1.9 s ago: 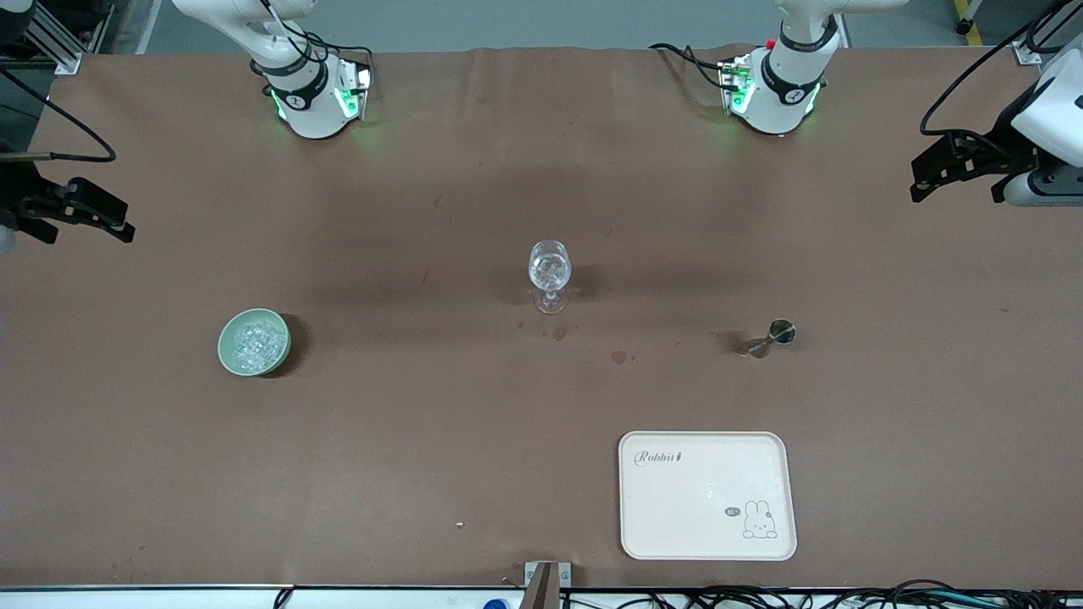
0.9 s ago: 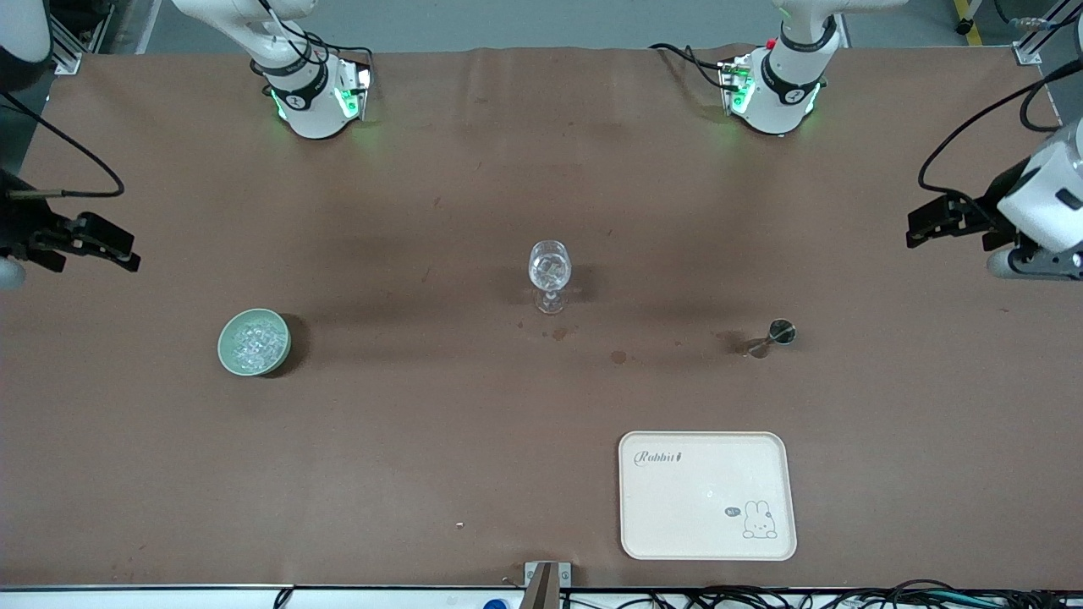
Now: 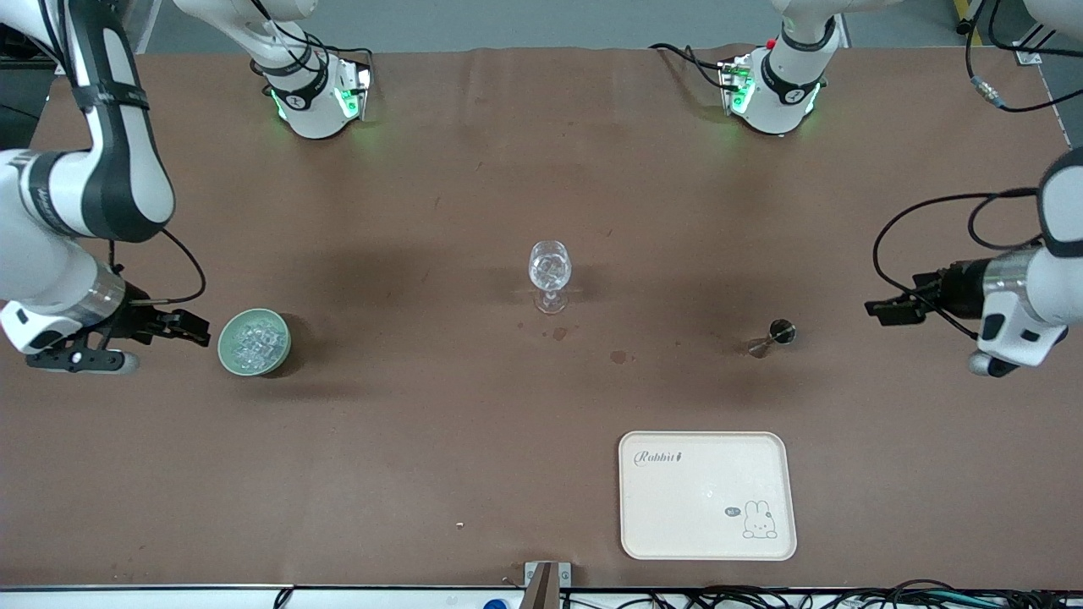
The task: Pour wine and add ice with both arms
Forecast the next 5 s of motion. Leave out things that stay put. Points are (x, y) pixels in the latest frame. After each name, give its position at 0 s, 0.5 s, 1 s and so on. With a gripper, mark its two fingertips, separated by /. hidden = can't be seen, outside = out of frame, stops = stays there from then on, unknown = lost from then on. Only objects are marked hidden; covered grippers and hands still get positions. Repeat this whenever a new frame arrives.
clear ice cube: (266, 343) (266, 343) (266, 343) (266, 343) (266, 343) (266, 343) (266, 343) (263, 344) (258, 344) (252, 345) (214, 333)
robot's left gripper: (869, 310)/(912, 284) (878, 347)/(892, 310) (847, 358)/(851, 319) (831, 365)/(832, 324) (806, 367)/(803, 326) (791, 358)/(790, 318) (778, 359)/(776, 320) (773, 358)/(772, 319) (769, 355)/(768, 320) stops
robot's right gripper: (152, 339)/(205, 341) (192, 341)/(239, 343) (207, 343)/(253, 345) (216, 344)/(258, 347) (227, 344)/(265, 346) (237, 342)/(271, 343) (242, 344)/(265, 346) (241, 346)/(264, 347) (242, 348)/(257, 349) (235, 346)/(249, 347) (194, 339)/(209, 340)

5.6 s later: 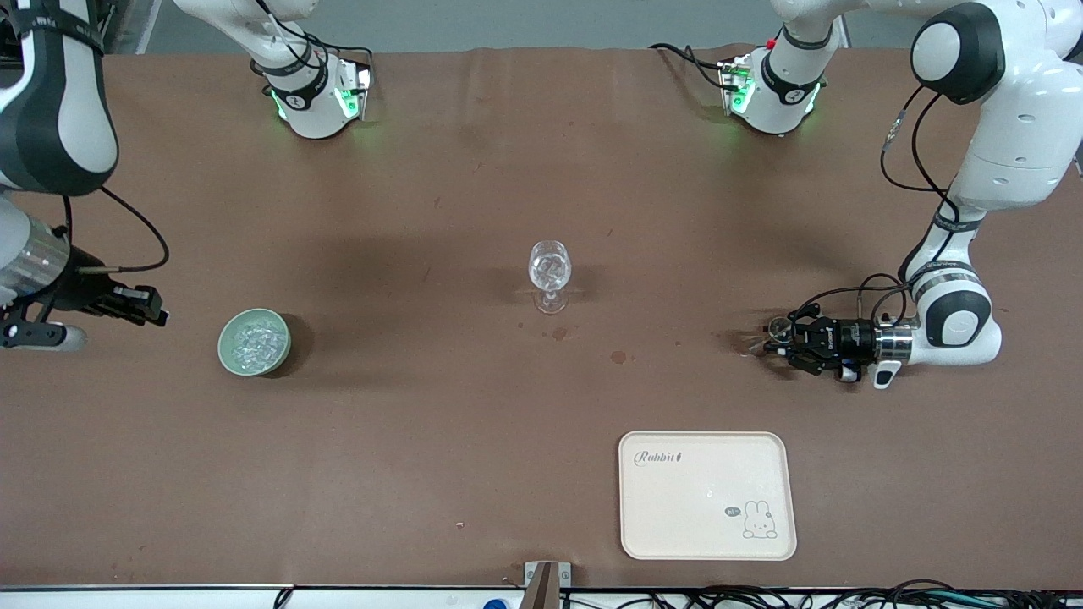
steel jigger: (770, 337) (770, 337) (772, 340) (766, 344) (737, 336) (700, 324) (667, 310) (630, 285) (615, 264) (594, 255) (577, 255)
clear ice cube: (166, 318) (163, 298) (140, 274) (116, 253) (124, 241) stops
robot's left gripper: (764, 347)/(763, 330) (763, 344)/(763, 333) (766, 348)/(766, 338) (763, 355)/(763, 345) (725, 345)/(726, 334) (692, 334)/(694, 323) (658, 320)/(661, 310) (622, 295)/(626, 285) (612, 273)/(616, 263) (588, 267)/(591, 257) (579, 269)/(582, 258)
robot's right gripper: (145, 320)/(162, 321) (147, 301)/(165, 301) (118, 274)/(137, 274) (91, 254)/(111, 253) (99, 242)/(119, 242) stops

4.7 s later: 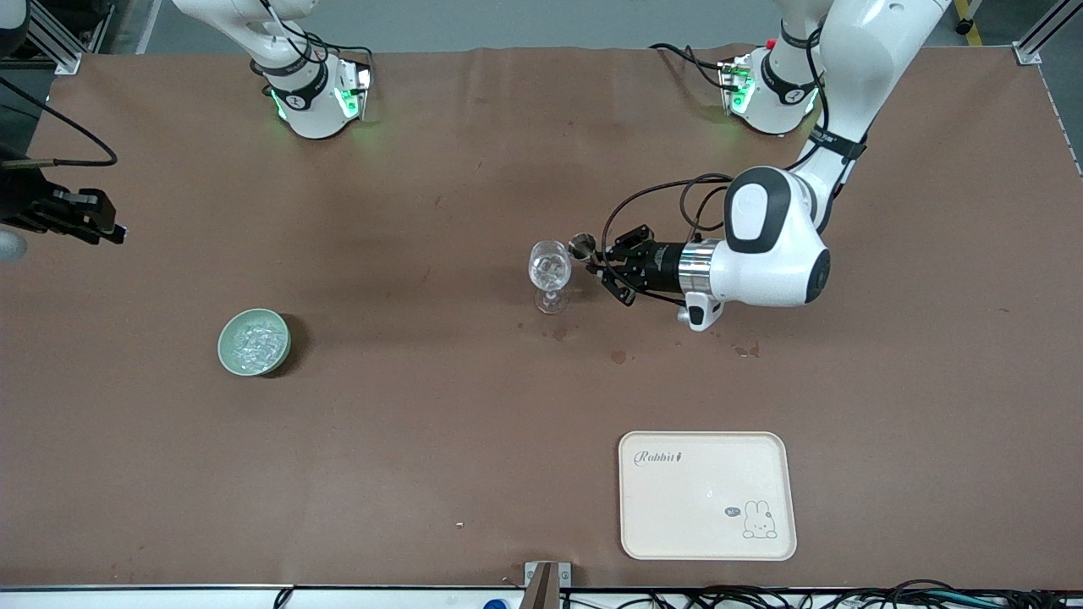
clear ice cube: (124, 237) (124, 236) (124, 235) (124, 235) (124, 235) (124, 233) (124, 233) (124, 233) (125, 234) (146, 237) (169, 241)
robot's right gripper: (100, 238)/(121, 237) (100, 237)/(121, 236) (100, 237)/(121, 236) (101, 236)/(121, 235) (102, 235)/(122, 234) (101, 235)/(121, 234) (101, 235)/(121, 234) (101, 235)/(121, 234) (101, 235)/(121, 234) (102, 235)/(123, 234) (150, 244)/(170, 241)

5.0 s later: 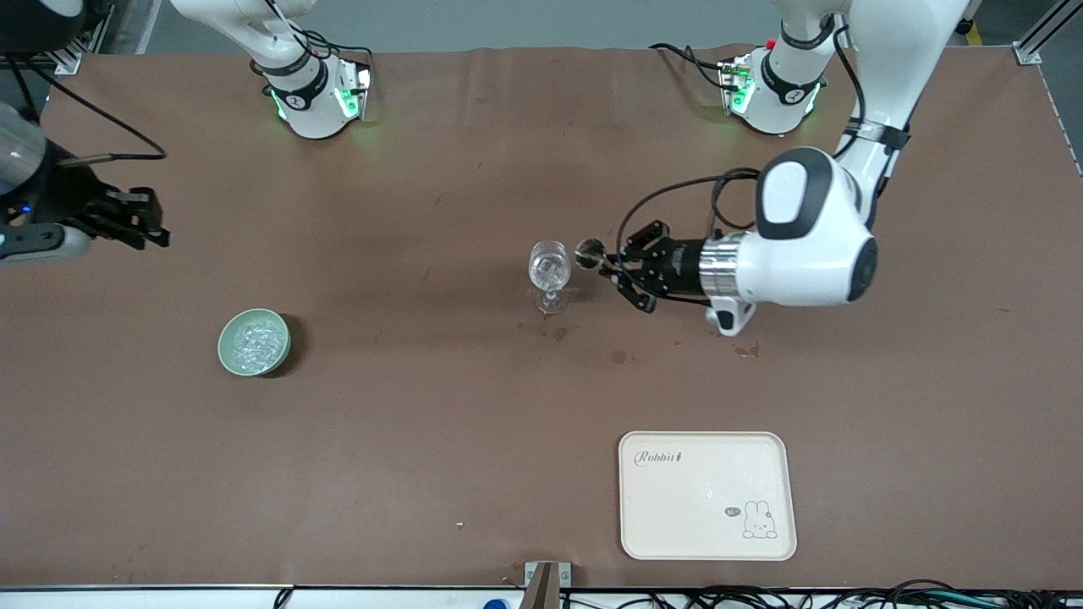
steel jigger: (596, 259) (664, 332) (736, 391) (764, 421) (784, 448) (774, 467) (766, 470) (757, 466) stops
clear ice cube: (168, 240) (318, 262) (466, 254) (522, 250) (563, 249) (560, 261) (559, 261) (551, 270) stops
robot's left gripper: (603, 273)/(605, 260) (654, 348)/(655, 335) (732, 405)/(730, 393) (773, 432)/(769, 420) (780, 461)/(774, 450) (771, 480)/(765, 469) (762, 483)/(756, 471) (753, 478)/(747, 467) (750, 475)/(744, 465) (750, 475)/(743, 463) (764, 487)/(744, 452)
robot's right gripper: (148, 244)/(169, 241) (315, 270)/(334, 270) (443, 270)/(461, 268) (516, 256)/(533, 255) (535, 250)/(551, 249) (541, 262)/(557, 262) (539, 262)/(561, 260) (513, 260)/(561, 259) (385, 291)/(441, 299) (254, 315)/(309, 326) (166, 320)/(221, 332)

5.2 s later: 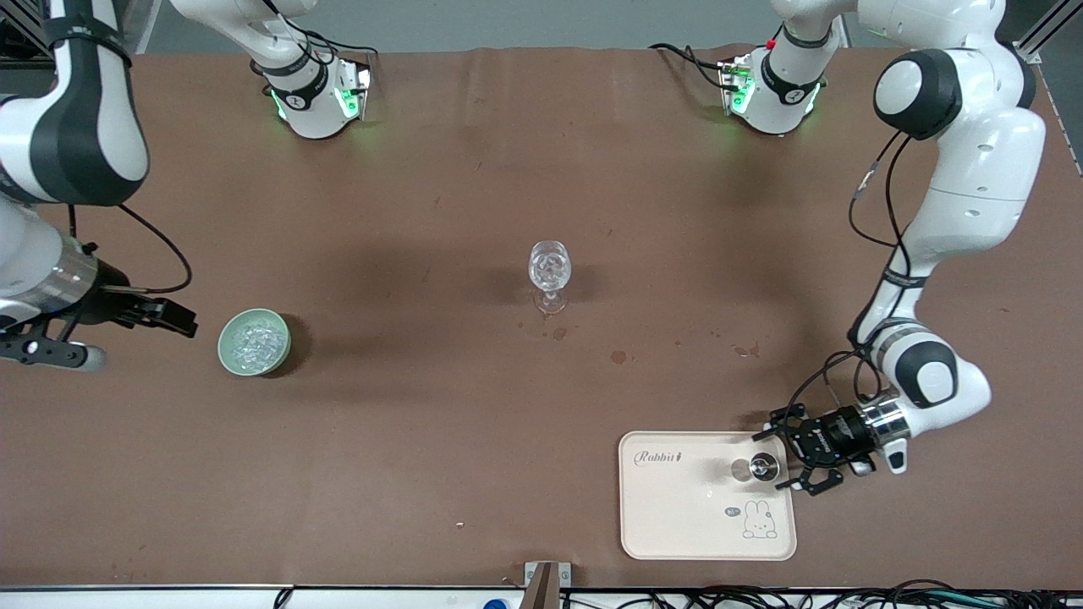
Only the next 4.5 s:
robot's left gripper: (776, 488)/(754, 444) (835, 460)/(825, 414) (892, 413)/(906, 372) (913, 368)/(951, 335) (896, 331)/(947, 307) (885, 263)/(952, 250) (887, 209)/(957, 200) (889, 194)/(959, 185) (887, 197)/(957, 189) (893, 195)/(966, 196)
robot's right gripper: (135, 322)/(191, 331) (116, 293)/(175, 298) (98, 269)/(161, 268) (26, 269)/(96, 267) (39, 241)/(107, 238) (28, 211)/(97, 208) (23, 214)/(94, 211) stops

